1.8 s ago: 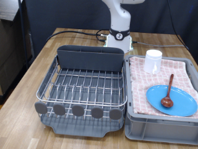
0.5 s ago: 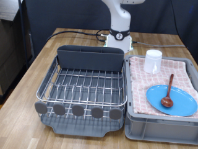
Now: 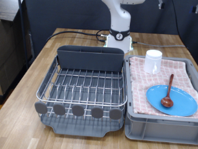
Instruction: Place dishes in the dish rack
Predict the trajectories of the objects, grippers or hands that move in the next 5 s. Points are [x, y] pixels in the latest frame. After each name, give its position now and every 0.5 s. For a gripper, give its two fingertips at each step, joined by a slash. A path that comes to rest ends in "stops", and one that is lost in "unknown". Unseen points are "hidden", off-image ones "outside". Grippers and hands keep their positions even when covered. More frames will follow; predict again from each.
gripper: [164, 9]/[192, 13] [174, 29]/outside [172, 40]/outside [174, 54]/outside [175, 60]/outside [175, 69]/outside [172, 78]/[195, 83] [170, 83]/[192, 88] [165, 84]/[187, 90] [161, 85]/[182, 91] [165, 86]/[174, 89]

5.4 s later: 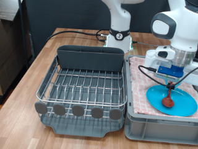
brown wooden spoon: [169, 94] [175, 89] [178, 78] [176, 67] [158, 59] [149, 50] [138, 43] [126, 36] [117, 31] [115, 32] [113, 37]
gripper: [169, 87]/[171, 88] [174, 85]/[176, 86] [179, 74]/[182, 75] [179, 61]/[182, 61] [164, 56]/[166, 57] [155, 47]/[156, 48] [146, 39]/[146, 40] [132, 34]/[132, 35] [121, 30]/[121, 31] [121, 31]/[121, 32] [117, 35]/[117, 36]

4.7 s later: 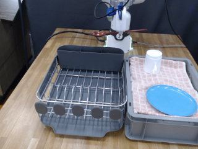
brown wooden spoon: [116, 33] [111, 40] [108, 42] [105, 44] [102, 47] [99, 52] [97, 55] stops
gripper: [120, 32]/[120, 33] [116, 38]/[116, 39] [113, 43]/[113, 44] [108, 43]/[108, 44] [103, 44]/[102, 46] [97, 41]/[94, 49] [102, 38]/[100, 46] [111, 28]/[112, 36] [117, 28]/[125, 36] [128, 39]/[142, 46] [146, 44]/[164, 52]

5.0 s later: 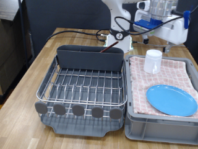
gripper: [146, 44]/[164, 52] [156, 47]/[175, 56] [154, 62]/[173, 68] [152, 70]/[171, 75] [149, 75]/[167, 80] [148, 80]/[165, 85] [147, 82]/[165, 87] [148, 85]/[166, 89] [151, 85]/[169, 90] [153, 86]/[171, 91] [153, 87]/[172, 92]

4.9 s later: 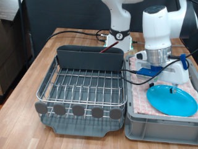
blue oval plate: [172, 101] [179, 102] [181, 102] [180, 100] [177, 98] [172, 93] [168, 82] [167, 73] [154, 66] [127, 58] [111, 55]
gripper: [153, 87]/[172, 92] [157, 89]/[167, 91] [161, 90]/[162, 90] [159, 88]/[160, 89] [158, 82]/[158, 82] [154, 75]/[155, 76] [151, 64]/[151, 64] [151, 52]/[151, 52] [147, 48]/[147, 48] [116, 34]/[116, 34] [104, 33]/[104, 33]

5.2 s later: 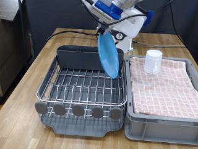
blue oval plate: [108, 54] [87, 49] [79, 46] [70, 43] [65, 42] [64, 46] [65, 54] [68, 63] [70, 67] [72, 69] [74, 71]
gripper: [99, 32]/[100, 33] [78, 28]/[79, 28] [63, 22]/[63, 23] [58, 19]/[58, 19] [58, 16]/[58, 17] [58, 22]/[58, 23] [59, 32]/[60, 33] [62, 41]/[62, 42] [64, 46]/[64, 46] [67, 49]/[67, 49] [69, 52]/[70, 52]

